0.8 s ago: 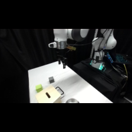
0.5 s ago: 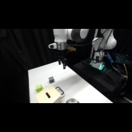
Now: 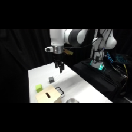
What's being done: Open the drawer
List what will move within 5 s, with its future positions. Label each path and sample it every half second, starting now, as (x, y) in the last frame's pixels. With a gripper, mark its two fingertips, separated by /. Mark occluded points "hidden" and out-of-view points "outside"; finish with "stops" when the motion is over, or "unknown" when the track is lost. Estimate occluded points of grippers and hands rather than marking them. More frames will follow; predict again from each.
wooden drawer with red front and black handle: (52, 96) (52, 96) (52, 96) (52, 96) (52, 96) (52, 96) (52, 96) (52, 96) (53, 95) (55, 94) (57, 91)
gripper: (57, 67)/(61, 72) (55, 74)/(60, 79) (55, 78)/(60, 83) (56, 82)/(61, 87) (55, 83)/(61, 89) (55, 85)/(61, 90) (55, 87)/(60, 92) (55, 87)/(60, 92) (55, 86)/(60, 91) (57, 84)/(62, 89) (59, 81)/(64, 86)

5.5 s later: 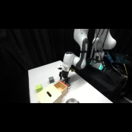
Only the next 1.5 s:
gripper: (61, 80)/(66, 84) (62, 78)/(67, 83) (65, 74)/(70, 78) (66, 67)/(71, 70)

